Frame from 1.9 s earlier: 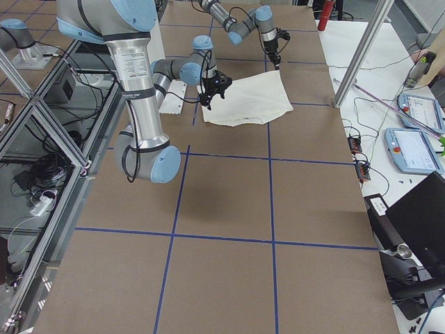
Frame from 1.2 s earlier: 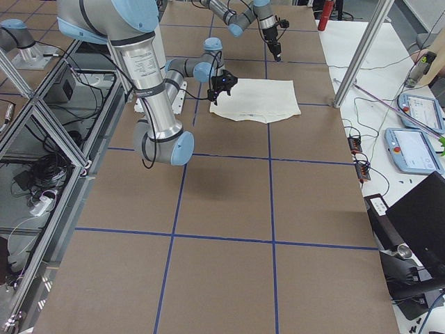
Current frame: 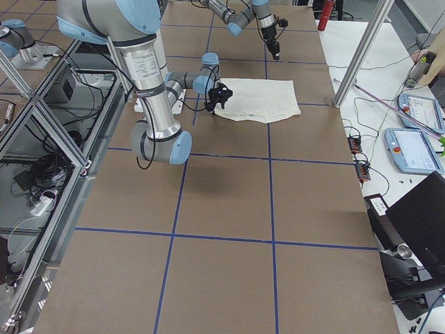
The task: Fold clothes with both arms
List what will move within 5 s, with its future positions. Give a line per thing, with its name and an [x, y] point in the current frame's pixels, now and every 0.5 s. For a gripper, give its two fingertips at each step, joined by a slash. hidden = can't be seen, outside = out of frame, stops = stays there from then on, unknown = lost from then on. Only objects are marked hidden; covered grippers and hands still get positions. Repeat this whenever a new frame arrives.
robot's left gripper: [276, 60]/[278, 60] [276, 60]/[278, 61] [276, 60]/[278, 60] [264, 60]/[267, 60] [236, 72]/[240, 73] [226, 77]/[229, 79] [220, 79]/[223, 82] [215, 80]/[217, 82] [214, 80]/[214, 81] [211, 73]/[211, 73] [229, 66]/[229, 66]
robot's right gripper: [223, 110]/[214, 115] [220, 112]/[216, 115] [218, 112]/[218, 112] [217, 107]/[217, 108] [217, 107]/[217, 107] [219, 106]/[218, 106] [219, 106]/[218, 106] [219, 106]/[218, 106] [219, 106]/[218, 106] [215, 103]/[214, 103] [231, 99]/[230, 99]

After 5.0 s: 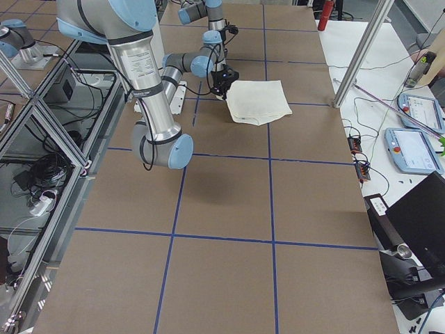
cream cloth garment: [256, 101] [261, 100] [265, 100] [267, 101] stops
robot's left gripper: [227, 66]/[227, 66] [249, 66]/[249, 66] [265, 70]/[265, 70] [281, 71]/[283, 73] [286, 65]/[288, 69] [274, 66]/[276, 68] [264, 73]/[264, 73] [258, 78]/[258, 78] [258, 82]/[258, 82] [258, 82]/[258, 82] [252, 83]/[252, 83]
robot's right gripper: [229, 99]/[229, 99] [255, 98]/[255, 98] [275, 100]/[274, 101] [290, 110]/[289, 112] [301, 99]/[296, 109] [291, 98]/[284, 107] [284, 105]/[284, 105] [284, 107]/[284, 107] stops

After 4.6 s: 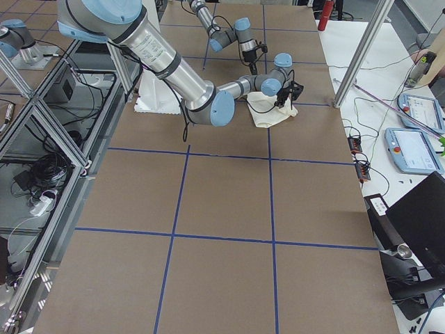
robot's left gripper: [257, 82]/[257, 82] [251, 83]/[251, 83] [241, 83]/[241, 83] [238, 81]/[238, 81] [246, 85]/[246, 85] [252, 84]/[252, 84] [254, 84]/[254, 84] [245, 87]/[245, 87] [238, 85]/[238, 85] [245, 77]/[245, 77] [251, 84]/[251, 84]

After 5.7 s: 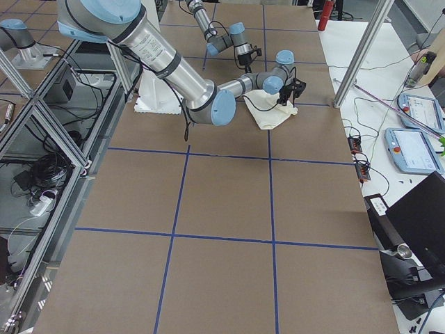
robot's left gripper: [253, 86]/[253, 86] [250, 86]/[250, 86] [241, 84]/[241, 84] [244, 66]/[244, 66] [263, 33]/[261, 35] [273, 5]/[268, 11] outside outside stops
robot's right gripper: [284, 106]/[284, 106] [285, 106]/[285, 106] [287, 105]/[287, 105] [294, 110]/[292, 113] [300, 133]/[293, 149] [282, 184]/[281, 206] [257, 191]/[257, 213] [251, 194]/[251, 216] [249, 197]/[248, 219] [246, 197]/[245, 219] [244, 197]/[242, 219]

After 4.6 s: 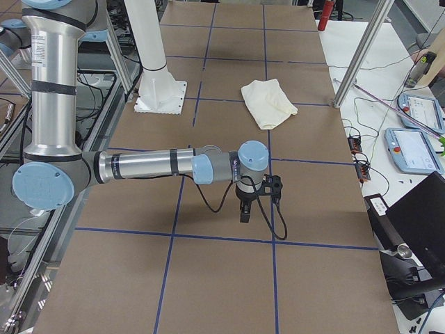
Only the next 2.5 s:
robot's left gripper: outside/[259, 0] outside outside outside/[259, 0] outside/[250, 1] outside

